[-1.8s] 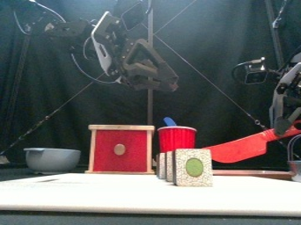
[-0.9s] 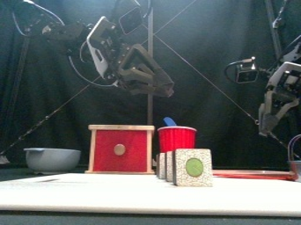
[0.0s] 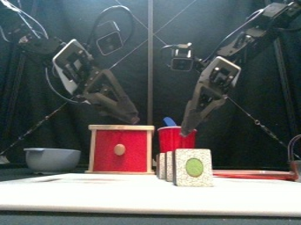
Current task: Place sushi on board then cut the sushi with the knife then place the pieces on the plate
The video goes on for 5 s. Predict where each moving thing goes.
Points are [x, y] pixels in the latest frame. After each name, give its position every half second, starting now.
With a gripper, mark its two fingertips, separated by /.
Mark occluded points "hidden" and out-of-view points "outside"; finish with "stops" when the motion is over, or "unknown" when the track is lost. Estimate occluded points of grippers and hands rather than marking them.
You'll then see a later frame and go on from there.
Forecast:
toy sushi piece with red centre: [169, 166] [169, 166] [169, 166] [187, 154] [215, 141] [221, 157] [220, 165] stops
toy sushi piece with green centre: [172, 166] [172, 166] [172, 166] [172, 166] [172, 166] [172, 166] [172, 166] [172, 166] [172, 166] [172, 166] [180, 158]
robot's left gripper: [127, 119]/[121, 111] [115, 126]/[108, 119] stops
robot's right gripper: [187, 120]/[180, 130] [164, 138]/[160, 145] [160, 152]/[157, 156] [172, 134]/[170, 138] [208, 135]/[205, 140] [211, 154]/[209, 156] [209, 144]/[206, 148] [190, 123]/[182, 131] [173, 134]/[166, 142] [169, 142]/[162, 150] [168, 152]/[164, 155]

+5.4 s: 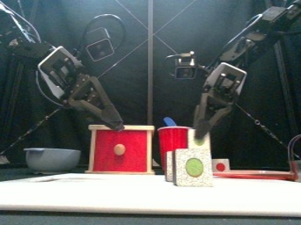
toy sushi piece with green centre: [199, 140] [234, 150] [241, 164] [243, 167] stops
toy sushi piece with red centre: [181, 166] [181, 166] [181, 166] [181, 166] [181, 166] [181, 166] [181, 166] [197, 157] [223, 142] [245, 153] [253, 165]
robot's right gripper: [193, 132]/[189, 137] [227, 145]/[226, 149] [234, 161]/[233, 164] [232, 152]/[230, 157] [205, 107]/[197, 121] [190, 120]/[179, 134] [178, 139]/[168, 149] [176, 150]/[171, 155] [214, 127]/[212, 134] [241, 146]/[243, 151] [241, 151]/[245, 156]

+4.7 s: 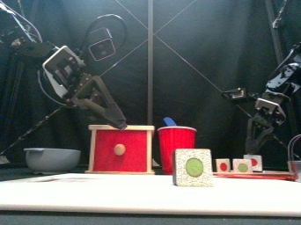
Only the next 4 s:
toy sushi piece with green centre: [193, 167] [193, 167] [193, 167] [196, 162] [202, 153] [208, 144] [239, 149] [264, 155] [268, 164]
robot's right gripper: [243, 152]/[246, 156] [232, 137]/[234, 145] [216, 83]/[206, 104] [207, 114]/[192, 133] [191, 148]/[179, 160] [201, 133]/[194, 142] [233, 136]/[232, 142] [258, 154]/[258, 158] [257, 153]/[258, 159]

